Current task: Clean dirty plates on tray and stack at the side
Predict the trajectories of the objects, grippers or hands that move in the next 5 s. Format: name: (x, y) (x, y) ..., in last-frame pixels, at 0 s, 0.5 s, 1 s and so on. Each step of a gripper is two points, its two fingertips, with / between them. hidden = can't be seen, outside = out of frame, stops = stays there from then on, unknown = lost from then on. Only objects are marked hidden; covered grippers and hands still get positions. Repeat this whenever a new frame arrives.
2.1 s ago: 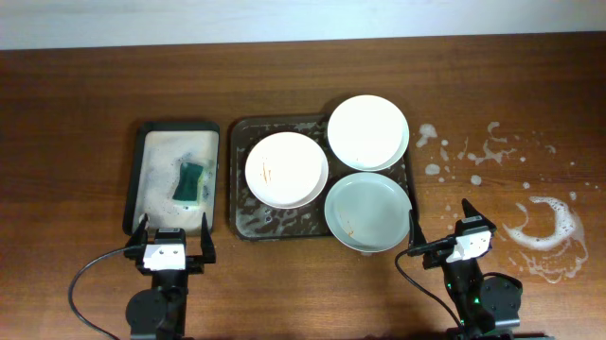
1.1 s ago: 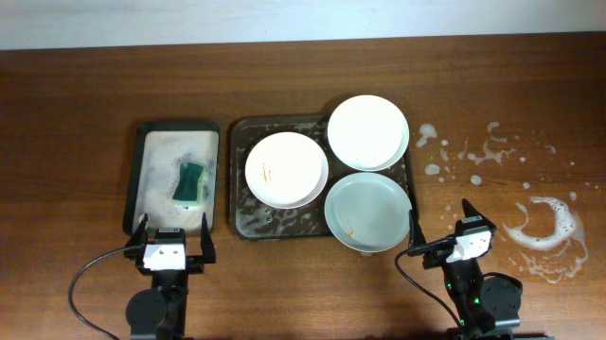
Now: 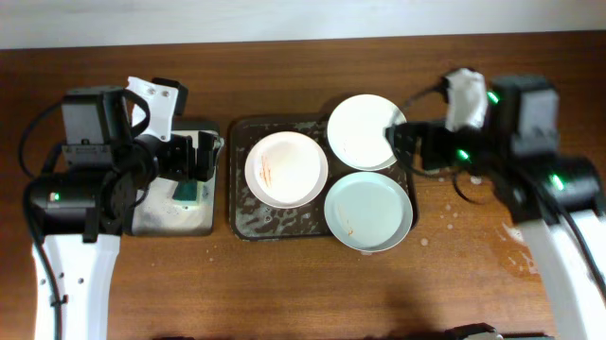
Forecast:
pale pink plate: (287, 170) (287, 170) (287, 170) (276, 173) stops
green sponge: (188, 182) (188, 182) (188, 182) (188, 182) (188, 183) (186, 181) (177, 166) (174, 157) (179, 161) (275, 177) (254, 172)
robot's left gripper: (166, 133)/(219, 144) (165, 142)/(211, 140) (151, 155)/(196, 144) (153, 155)/(198, 144) (178, 175)/(205, 176) (183, 179)/(199, 181) (188, 160)/(188, 160) (174, 145)/(174, 145) (180, 150)/(180, 150) (277, 162)/(277, 162) (245, 157)/(245, 157)
robot's right gripper: (386, 131)/(433, 123) (313, 156)/(334, 157) (322, 169)/(330, 169) (312, 173)/(313, 173) stops

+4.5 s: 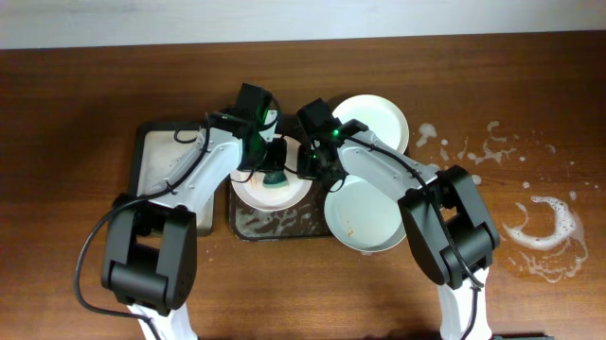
pale pink plate: (273, 173) (273, 173) (274, 170) (275, 169) (269, 170) (273, 171) (308, 130) (322, 111) (317, 118) (358, 114) (479, 144)
green sponge: (275, 177) (254, 172) (263, 179) (272, 177) (250, 173) (236, 151) (233, 137) (233, 133) stops
robot's left gripper: (277, 162)/(277, 162) (245, 157)/(245, 157) (254, 146)/(254, 146) (282, 160)/(282, 160) (234, 159)/(234, 159) (247, 127)/(247, 127) (229, 123)/(229, 123) (231, 117)/(231, 117) stops
robot's right gripper: (311, 172)/(311, 172) (311, 172)/(311, 172) (314, 171)/(314, 172) (314, 169)/(315, 169) (306, 171)/(307, 171) (308, 173)/(308, 173) (350, 127)/(350, 127) (326, 125)/(326, 125) (328, 122)/(328, 122) (367, 97)/(367, 97) (550, 127)/(550, 127)

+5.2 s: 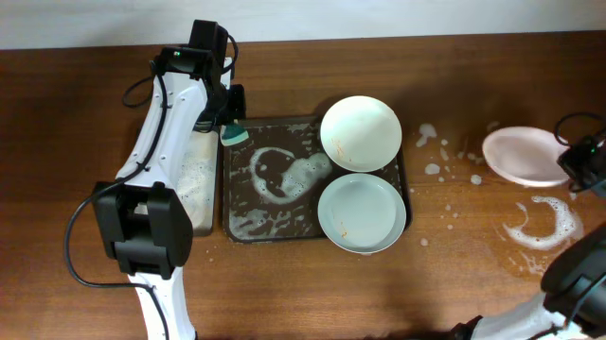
pale pink plate: (527, 156) (532, 172) stops
pale blue plate: (362, 212) (362, 212) (362, 212) (337, 204) (306, 193) (287, 187) (283, 186) (279, 185) stops
green sponge: (234, 132) (234, 131) (235, 131) (230, 133) (223, 134) (219, 136) (241, 161) (267, 181) (260, 162) (261, 177) (267, 189)
robot's left gripper: (231, 117)/(231, 117) (231, 116)/(231, 116) (232, 116)/(232, 116) (233, 115)/(233, 115) (214, 117)/(214, 117) (216, 121)/(216, 121) (247, 148)/(247, 148) (259, 175)/(259, 175) (249, 145)/(249, 145) (263, 167)/(263, 167) (267, 164)/(267, 164)
robot's right gripper: (573, 170)/(573, 171) (509, 143)/(530, 157) (395, 208)/(409, 211) (399, 211)/(399, 211) (334, 189)/(334, 189) (323, 180)/(339, 182) (320, 188)/(320, 188) stops

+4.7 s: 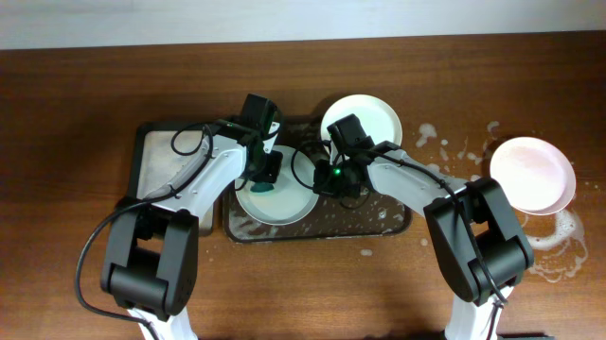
pale pink plate: (533, 176) (533, 176) (533, 176) (533, 176) (533, 176) (533, 176) (533, 176) (533, 176) (533, 176) (533, 176) (522, 167)
pale blue plate: (276, 184) (277, 186) (297, 170) (317, 153) (337, 137) (351, 124) (336, 141) (418, 151) (571, 151) (555, 172) (524, 165)
green sponge: (262, 184) (270, 193) (249, 175) (229, 157) (208, 139) (210, 138) (210, 138) (211, 136) stops
robot's left gripper: (264, 170)/(264, 170) (273, 176)/(273, 176) (242, 168)/(242, 168) (198, 127)/(198, 127) (200, 125)/(200, 125) (202, 125)/(202, 125) (202, 122)/(202, 122) (202, 123)/(202, 123) (203, 119)/(203, 119) stops
robot's right gripper: (317, 189)/(317, 189) (317, 189)/(317, 189) (317, 189)/(317, 189) (345, 174)/(345, 174) (373, 141)/(373, 141) (377, 120)/(377, 120) (370, 122)/(370, 122) (427, 129)/(427, 129) outside (604, 218)/(604, 218) (554, 160)/(573, 181)

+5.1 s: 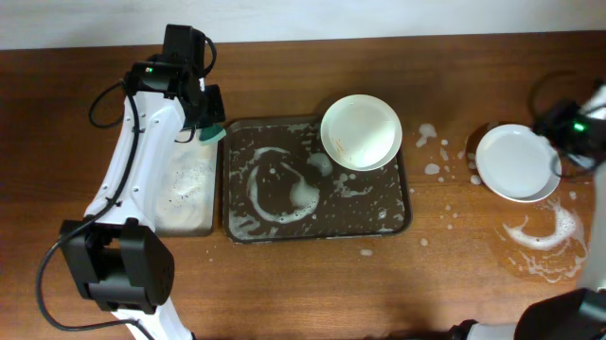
cream white plate: (361, 132) (361, 132) (361, 132) (361, 132) (358, 135) (343, 152) (335, 157) (325, 163) (309, 171) (310, 170) (309, 163)
green sponge: (212, 132) (212, 132) (217, 133) (223, 134) (223, 134) (223, 134) (223, 134) (223, 135) (223, 139) (230, 141) (251, 147)
robot's left gripper: (204, 117)/(204, 117) (204, 116)/(204, 116) (213, 117)/(213, 117) (217, 117)/(217, 117) (217, 117)/(217, 117) (217, 117)/(217, 117) (217, 117)/(217, 117) (216, 122)/(216, 122) (216, 124)/(216, 124) (221, 123)/(221, 123) (250, 135)/(250, 135)
robot's right gripper: (535, 119)/(560, 138) (422, 109)/(449, 117) (421, 110)/(447, 119) (411, 121)/(426, 127) (388, 156)/(397, 160) (364, 182)/(374, 185) (363, 144)/(383, 137) (363, 168)/(363, 168) (334, 164)/(353, 164) (341, 162)/(348, 160) (348, 157)/(349, 157)

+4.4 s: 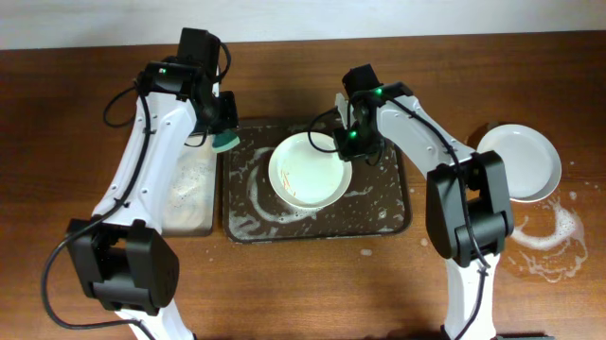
cream white plate: (310, 171) (309, 165) (309, 158) (309, 153) stops
green sponge: (225, 140) (246, 146) (267, 153) (283, 156) (290, 154) (285, 148) (282, 148) (291, 150) (282, 140) (282, 142) (279, 134)
robot's left gripper: (219, 124)/(219, 124) (240, 125)/(240, 125) (304, 149)/(304, 149) (281, 138)/(281, 138) (304, 139)/(304, 139) (291, 141)/(291, 141) (299, 139)/(299, 139) (283, 144)/(283, 144) (310, 147)/(310, 147) (267, 134)/(267, 134) (292, 153)/(292, 153)

